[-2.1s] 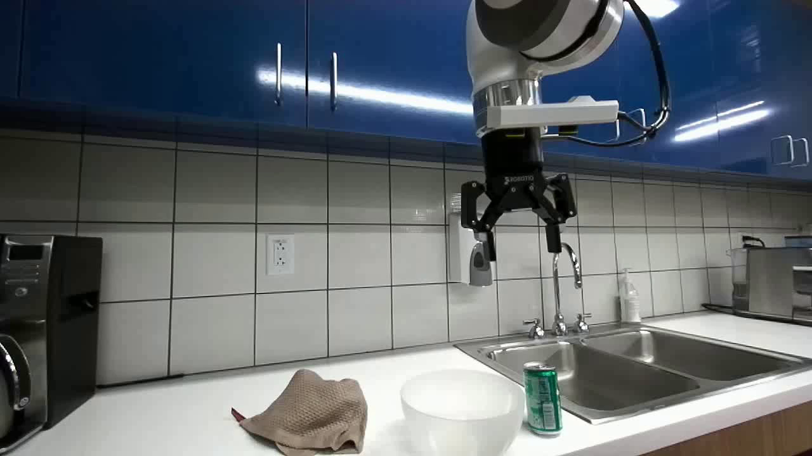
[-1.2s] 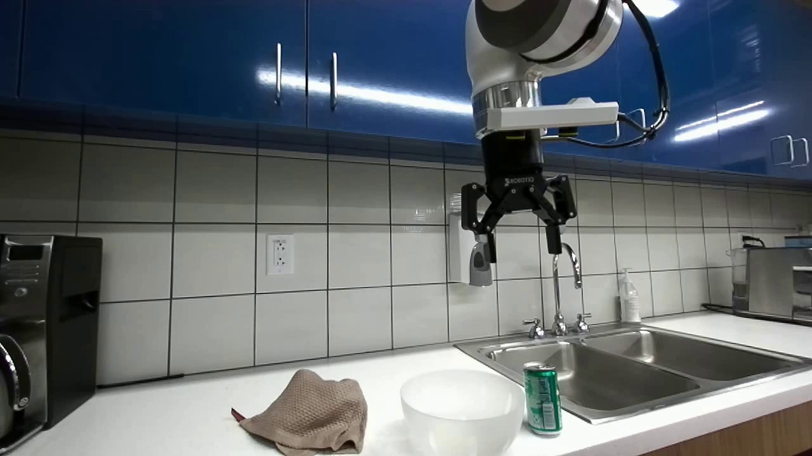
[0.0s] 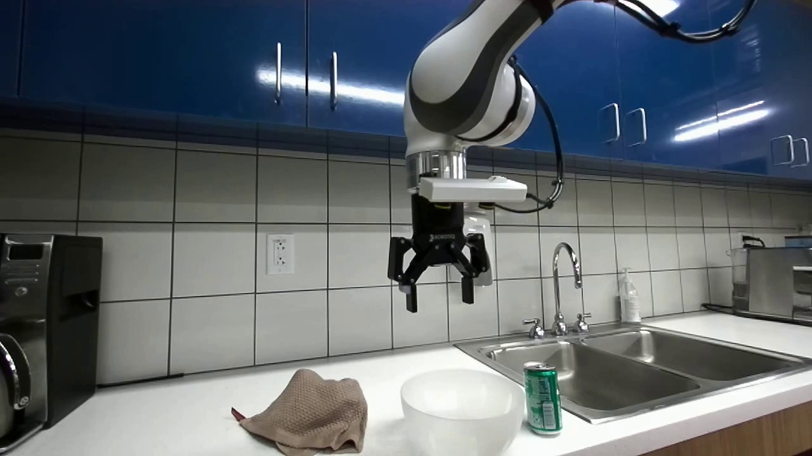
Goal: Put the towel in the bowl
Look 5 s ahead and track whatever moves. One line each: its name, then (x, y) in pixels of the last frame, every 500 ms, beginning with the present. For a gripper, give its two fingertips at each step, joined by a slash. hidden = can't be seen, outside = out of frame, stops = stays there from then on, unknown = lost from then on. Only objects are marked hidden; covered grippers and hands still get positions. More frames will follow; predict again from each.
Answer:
brown towel: (311, 414) (311, 414) (311, 414) (311, 414) (311, 414) (311, 414) (312, 414) (314, 414) (317, 414) (319, 407) (319, 387)
gripper: (465, 302)/(415, 311) (421, 316)/(375, 325) (381, 330)/(335, 340) (359, 352)/(312, 364) (343, 367)/(296, 380) (333, 363)/(288, 377) (340, 373)/(297, 389) (345, 388)/(304, 405) (335, 392)/(312, 401) (328, 395)/(325, 396) (325, 365)/(322, 366)

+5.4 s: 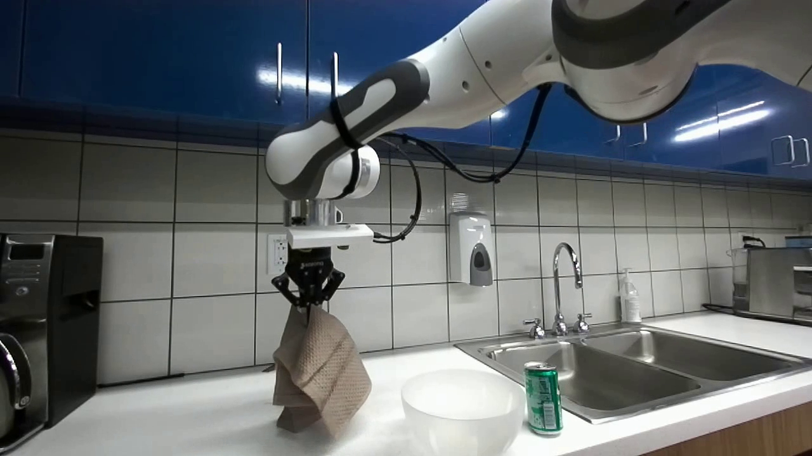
brown towel: (320, 371) (339, 331) (359, 290) (399, 292) (439, 295) (447, 317) (449, 341) (452, 365) (453, 382) (452, 396) (452, 396)
gripper: (312, 325)/(310, 325) (315, 262)/(312, 263) (351, 240)/(348, 240) (398, 244)/(395, 244) (429, 244)/(427, 244) (444, 261)/(442, 262) (437, 283)/(434, 283) (438, 312)/(436, 313) (447, 320)/(431, 321) (460, 312)/(418, 316) (476, 267)/(429, 270)

